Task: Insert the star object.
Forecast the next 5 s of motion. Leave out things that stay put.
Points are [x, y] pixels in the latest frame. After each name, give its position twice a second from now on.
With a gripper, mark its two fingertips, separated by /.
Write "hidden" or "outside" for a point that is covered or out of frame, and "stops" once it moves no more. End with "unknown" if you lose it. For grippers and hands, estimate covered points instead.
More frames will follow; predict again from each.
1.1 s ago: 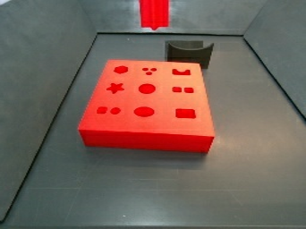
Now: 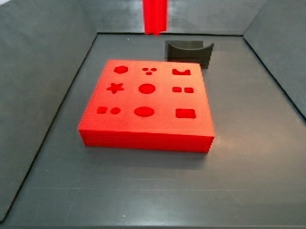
red star-shaped peg: [155, 10] [149, 21] [131, 36] [125, 47] [114, 53] [112, 60] [111, 64] [113, 68] [116, 70] [118, 75] [120, 81]
red block with shaped holes: [147, 101] [147, 101] [147, 101] [147, 101] [147, 101] [147, 101] [147, 101] [148, 102] [151, 102] [152, 103] [154, 103]
gripper: outside [157, 7]/[134, 10] [139, 26]/[118, 30] [135, 37]/[114, 39] [123, 44]/[103, 46] [121, 50]/[101, 51] [121, 53]/[101, 54] [121, 57]/[102, 58] [126, 59]/[107, 59] [126, 62]/[107, 62] [131, 71]/[112, 71]

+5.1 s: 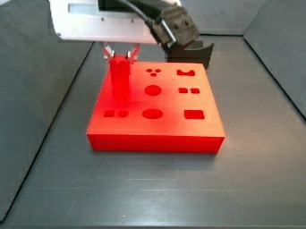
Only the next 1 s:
red star-shaped peg: [120, 82] [125, 87] [127, 89]
gripper: [131, 73]/[113, 73] [135, 80]/[117, 79] [137, 82]/[120, 82]

